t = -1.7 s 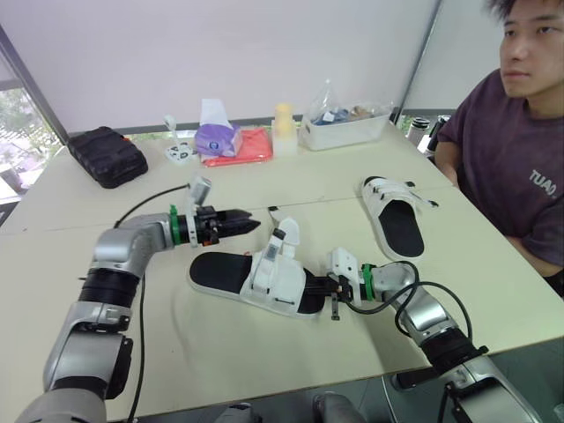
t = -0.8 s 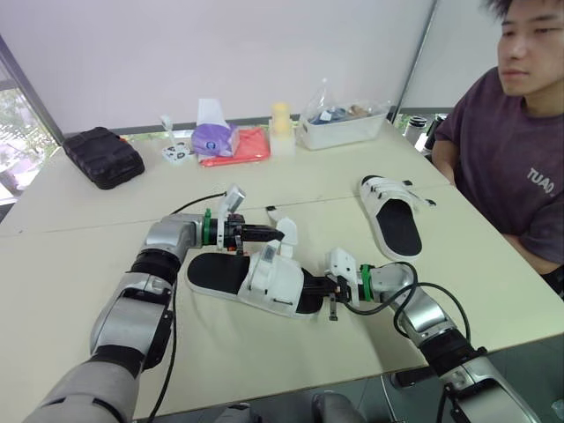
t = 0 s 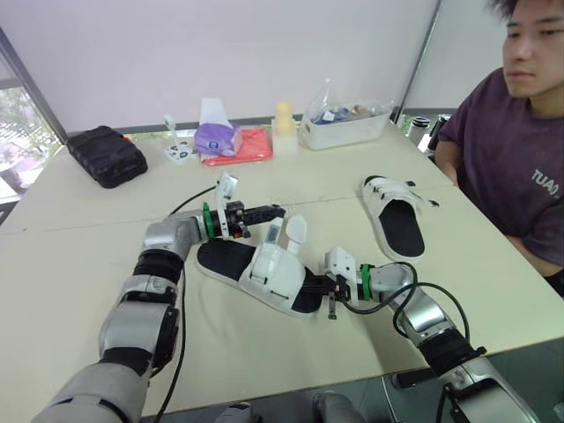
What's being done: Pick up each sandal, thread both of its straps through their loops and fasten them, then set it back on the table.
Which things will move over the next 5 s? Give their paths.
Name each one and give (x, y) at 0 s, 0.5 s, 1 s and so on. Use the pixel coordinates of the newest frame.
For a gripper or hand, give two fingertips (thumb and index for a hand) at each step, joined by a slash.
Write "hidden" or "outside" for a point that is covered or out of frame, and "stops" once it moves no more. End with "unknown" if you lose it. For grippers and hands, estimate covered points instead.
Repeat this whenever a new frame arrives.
white sandal with black sole: (260, 275) (259, 275) (263, 274) (275, 286) (274, 299) (272, 298) (270, 297) stops
left gripper: (285, 213)/(283, 210) (287, 224)/(280, 219) (262, 213)/(259, 211) (264, 284)/(262, 277) (256, 289)/(253, 284) (272, 269)/(268, 265) (287, 249)/(283, 247) (300, 232)/(297, 230) (308, 224)/(304, 223) (312, 219)/(308, 218) (311, 215)/(308, 213)
right gripper: (300, 282)/(301, 290) (299, 283)/(301, 291) (303, 284)/(305, 292) (319, 294)/(319, 303) (325, 292)/(325, 300) (323, 289)/(323, 298) (321, 286)/(321, 295) stops

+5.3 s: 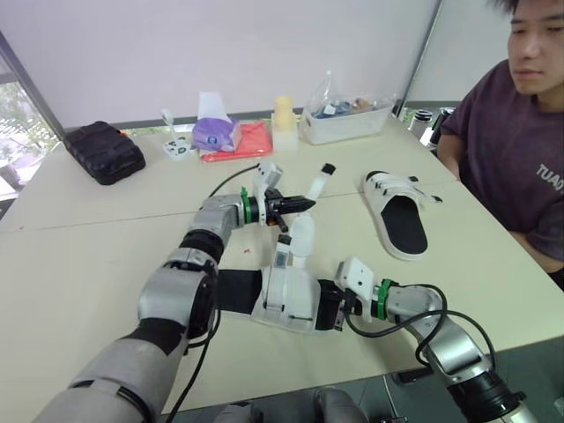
left gripper: (316, 204)/(314, 201) (306, 215)/(302, 219) (314, 215)/(310, 216) (321, 214)/(318, 212) (322, 213)/(319, 209) (322, 217)/(318, 215) (320, 246)/(312, 255) (292, 236)/(286, 264) (278, 252)/(273, 274) (285, 307)/(281, 288) (297, 339)/(293, 304)

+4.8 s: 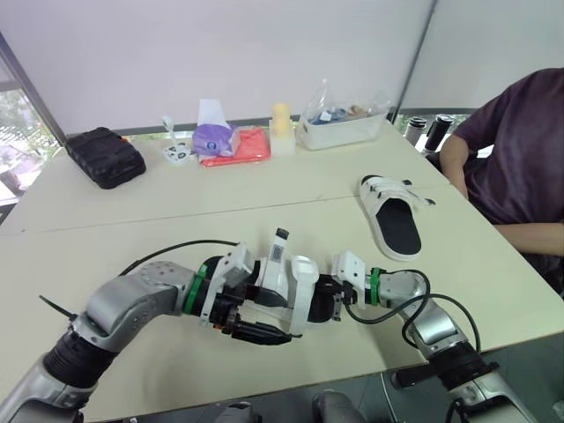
left gripper: (292, 338)/(288, 303) (306, 340)/(300, 305) (307, 327)/(304, 322) (280, 293)/(278, 288) (310, 249)/(307, 246) (300, 265)/(298, 262) (306, 270)/(303, 266) (301, 271)/(299, 268) (304, 275)/(299, 266) (304, 288)/(298, 271) (305, 298)/(300, 283)
hand on the right: outside outside (474, 214)/(471, 222) (546, 272)/(546, 279) (535, 266)/(538, 272) stops

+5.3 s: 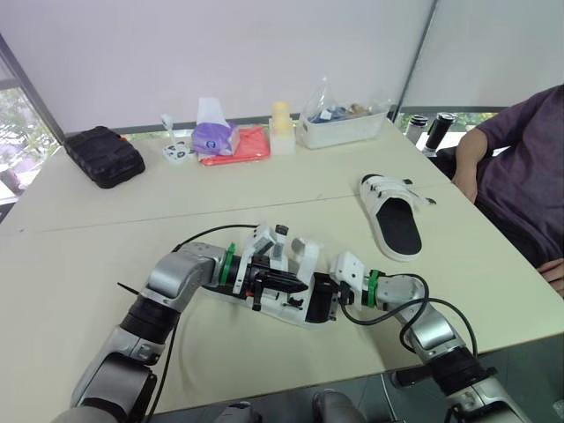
left gripper: (308, 288)/(306, 285) (311, 269)/(308, 265) (308, 292)/(304, 288) (304, 289)/(300, 286) (303, 294)/(300, 291) (300, 296)/(297, 293) (298, 297)/(295, 293) (300, 301)/(297, 297) (295, 306)/(293, 303) (295, 311)/(292, 296) (302, 299)/(297, 278)

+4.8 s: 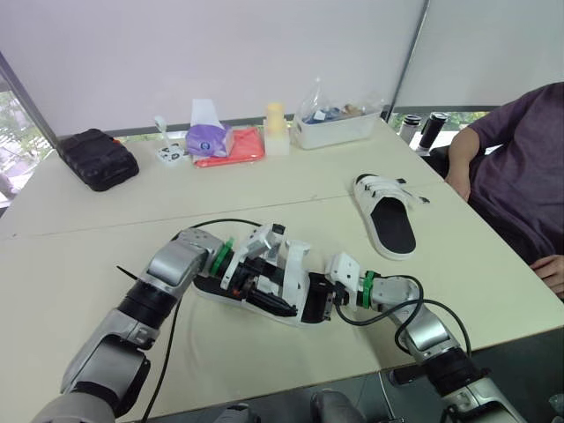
left gripper: (297, 313)/(291, 281) (310, 278)/(307, 273) (305, 298)/(300, 285) (300, 305)/(291, 272) (277, 322)/(273, 292) (285, 339)/(279, 310) (294, 329)/(290, 310) (286, 334)/(284, 329) (279, 343)/(276, 339) (299, 294)/(296, 291) (308, 267)/(305, 259)

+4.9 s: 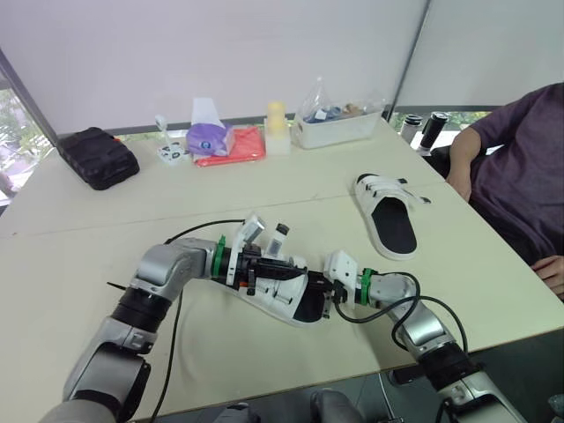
white sandal with black sole: (263, 284) (263, 284) (263, 284) (263, 284) (264, 281) (264, 281) (265, 283) (267, 283) (271, 282) (276, 281) (282, 283)
left gripper: (307, 272)/(304, 269) (315, 244)/(309, 221) (309, 282)/(310, 254) (323, 264)/(320, 260) (319, 249)/(317, 244) (316, 254)/(314, 249) (311, 267)/(309, 242) (275, 251)/(268, 227) (262, 250)/(252, 232) (277, 272)/(269, 254) (292, 281)/(284, 269)
right gripper: (307, 279)/(308, 288) (307, 279)/(308, 288) (307, 279)/(308, 288) (307, 279)/(308, 288) (307, 279)/(308, 288) (307, 279)/(308, 288) (307, 281)/(308, 290) (318, 279)/(320, 285) (336, 272)/(338, 276) (355, 262)/(355, 266) (366, 257)/(365, 262)
hand on the left: (470, 201)/(464, 202) (469, 201)/(464, 202) (468, 200)/(463, 201) (469, 201)/(464, 202) (471, 202)/(465, 203) (473, 204)/(468, 204) (472, 205)/(467, 206) (479, 201)/(474, 201) (487, 198)/(481, 199) (490, 200)/(485, 200) (492, 201)/(486, 201)
hand on the right: (531, 266)/(536, 273) (530, 266)/(535, 272) (530, 265)/(535, 272) (530, 265)/(535, 272) (532, 267)/(537, 273) (535, 269)/(539, 275) (535, 271)/(539, 277) (542, 271)/(547, 278) (550, 273)/(556, 279) (555, 275)/(560, 281) (557, 275)/(561, 282)

